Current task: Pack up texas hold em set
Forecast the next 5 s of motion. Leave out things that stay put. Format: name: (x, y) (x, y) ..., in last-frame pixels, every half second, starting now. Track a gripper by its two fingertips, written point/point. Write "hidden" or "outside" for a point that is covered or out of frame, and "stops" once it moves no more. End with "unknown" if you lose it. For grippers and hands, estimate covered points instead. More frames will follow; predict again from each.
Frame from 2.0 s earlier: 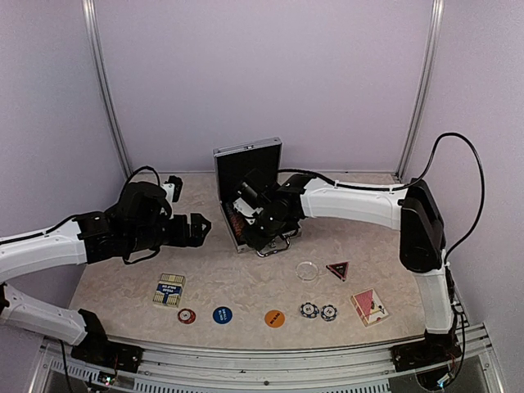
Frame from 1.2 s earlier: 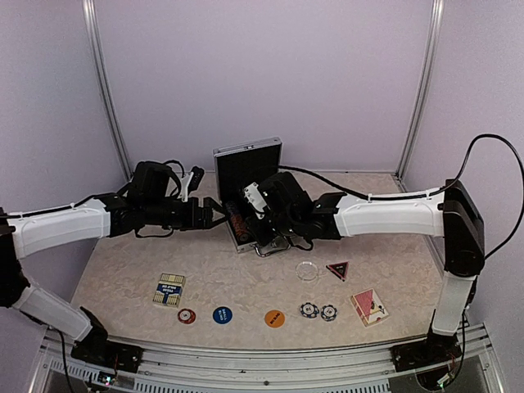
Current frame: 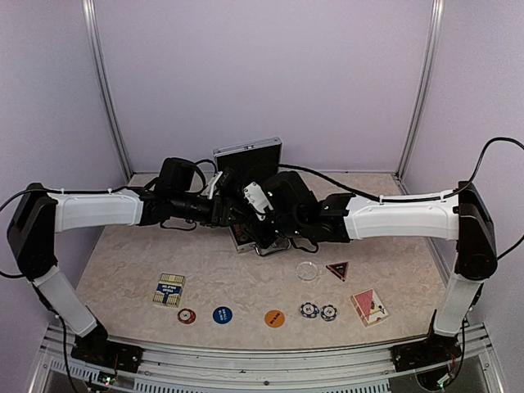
orange-red poker chips: hidden hidden (245, 215) (246, 216) hidden hidden hidden hidden hidden hidden (243, 235)
robot's left gripper: (242, 219)/(251, 218) (250, 220)/(252, 220) (248, 216)/(249, 216) (249, 212)/(250, 212) (247, 233)/(248, 234) (248, 231)/(248, 231) (247, 235)/(247, 236) (247, 235)/(247, 236) (247, 233)/(249, 236) (240, 224)/(247, 235) (239, 203)/(252, 222)
robot's right gripper: (243, 228)/(254, 219) (243, 229)/(254, 219) (236, 233)/(264, 210) (268, 224)/(299, 202) (291, 228)/(321, 208) (290, 230)/(320, 210) (287, 232)/(317, 212) (285, 231)/(315, 210) (284, 231)/(314, 210) stops

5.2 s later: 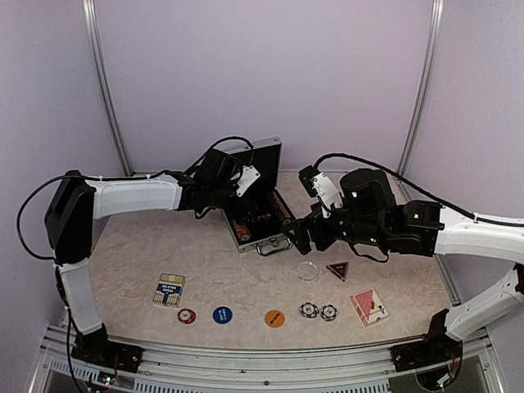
robot's left gripper: (238, 189)/(256, 211) (217, 210)/(244, 217) (197, 207)/(227, 205) (151, 212)/(181, 203) (111, 218)/(139, 201) (106, 219)/(132, 201) stops
robot's right gripper: (282, 229)/(312, 209) (313, 201)/(345, 195) (275, 238)/(300, 223) (197, 307)/(211, 273) (181, 321)/(195, 288) (187, 331)/(201, 301) (185, 328)/(198, 303) (184, 326)/(195, 305) (185, 323)/(192, 308) (189, 319)/(195, 306) (206, 302)/(213, 291)

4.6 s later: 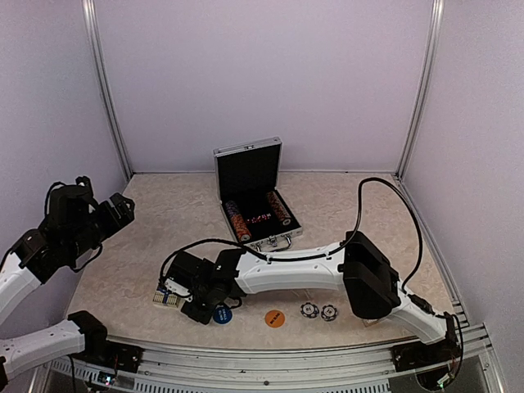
red poker chip stack: hidden hidden hidden hidden hidden (264, 244) hidden hidden hidden hidden (256, 230)
robot's left gripper: (106, 221)/(132, 203) (108, 223)/(134, 205) (124, 228)/(148, 211) (147, 233)/(171, 219) (175, 242)/(200, 232) (229, 237)/(252, 230) (258, 236)/(272, 229) (268, 230)/(274, 226) (271, 228)/(272, 227) (274, 222)/(277, 222) (256, 222)/(258, 224)
robot's right gripper: (193, 315)/(200, 302) (212, 299)/(219, 287) (246, 282)/(253, 271) (263, 274)/(269, 264) (262, 257)/(269, 246) (261, 249)/(268, 235) (262, 245)/(270, 231) (262, 242)/(270, 228) (263, 241)/(272, 225) (266, 252)/(282, 216) (290, 238)/(291, 212)

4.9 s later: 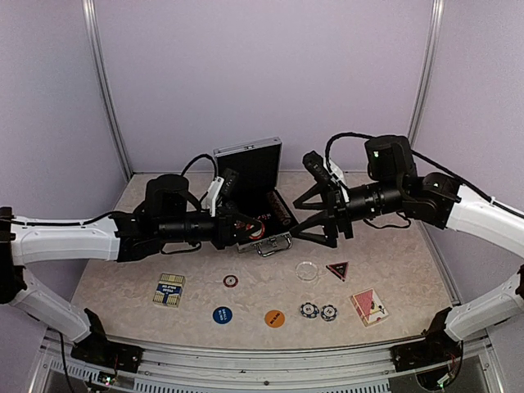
red poker chip stack: (255, 229) (258, 233) (259, 235) (260, 236) (259, 235) (257, 220) (264, 212) (279, 215) hidden hidden hidden
robot's left gripper: (257, 224)/(259, 225) (257, 226)/(258, 229) (262, 229)/(263, 231) (263, 229)/(263, 232) (262, 226)/(264, 233) (240, 204)/(249, 221) (209, 204)/(224, 207) (195, 208)/(209, 208) (189, 209)/(203, 209) stops
robot's right gripper: (291, 234)/(294, 206) (278, 248)/(274, 226) (269, 245)/(265, 228) (266, 240)/(264, 236) (265, 239)/(265, 237) (264, 223)/(264, 220) (278, 219)/(279, 217) (294, 215)/(295, 213) (296, 219)/(297, 216) stops

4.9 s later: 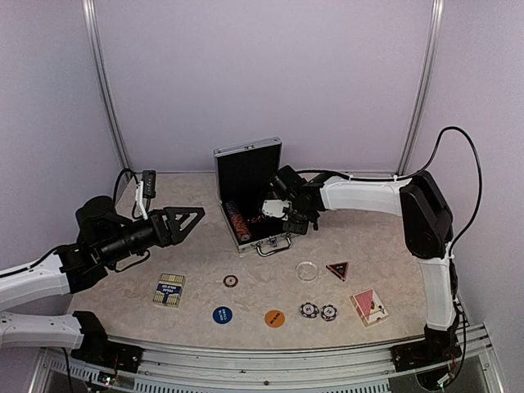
robot's left gripper: (187, 212)/(202, 210) (187, 212)/(202, 211) (187, 214)/(201, 212) (187, 213)/(201, 211) (185, 213)/(199, 211) (186, 225)/(204, 223) (213, 254)/(241, 262) (212, 273)/(238, 285) (222, 266)/(243, 278) (222, 273)/(242, 288) (226, 278)/(243, 290)
robot's right gripper: (294, 221)/(294, 219) (294, 224)/(294, 221) (293, 226)/(295, 217) (294, 223)/(297, 211) (289, 218)/(293, 205) (282, 217)/(295, 191) (281, 228)/(303, 201) (292, 232)/(319, 210) (297, 235)/(324, 214) (301, 231)/(329, 209) (302, 227)/(331, 206)

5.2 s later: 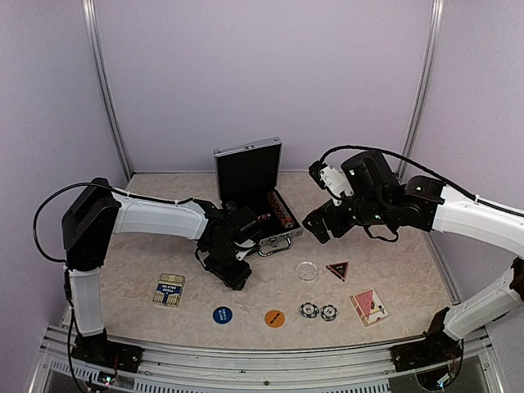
robot's left gripper: (226, 278)/(241, 289) (228, 279)/(238, 286) (242, 267)/(248, 273) (233, 267)/(250, 283) (231, 275)/(247, 292) (236, 277)/(247, 288) (235, 277)/(247, 288) (239, 277)/(247, 284) (236, 273)/(250, 286) (239, 274)/(253, 287) (237, 284)/(251, 297)
robot's right gripper: (304, 224)/(332, 203) (302, 224)/(331, 203) (281, 240)/(306, 225) (276, 241)/(300, 231) (277, 248)/(300, 238) (277, 248)/(299, 238) (273, 248)/(295, 239) (267, 252)/(288, 245) (264, 256)/(284, 250) (262, 259)/(283, 252) (262, 261)/(283, 254)

